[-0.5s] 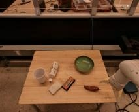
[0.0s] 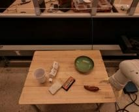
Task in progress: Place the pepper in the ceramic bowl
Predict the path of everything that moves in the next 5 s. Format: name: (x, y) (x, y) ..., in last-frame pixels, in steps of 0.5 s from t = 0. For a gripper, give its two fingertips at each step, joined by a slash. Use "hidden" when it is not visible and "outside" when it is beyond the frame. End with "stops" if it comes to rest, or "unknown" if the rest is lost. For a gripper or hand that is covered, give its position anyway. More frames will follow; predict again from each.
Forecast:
dark red pepper: (92, 88) (92, 88) (92, 88) (92, 88) (92, 88) (92, 88) (92, 88) (92, 88) (92, 88) (91, 87) (89, 83)
robot's right gripper: (115, 98)/(101, 83) (115, 98)/(101, 83) (115, 98)/(101, 83) (115, 98)/(101, 83) (110, 94)/(98, 79) (104, 89)/(95, 74) (99, 93)/(92, 78) (97, 94)/(90, 79) (94, 92)/(90, 81) (94, 89)/(92, 83) (93, 89)/(91, 83)

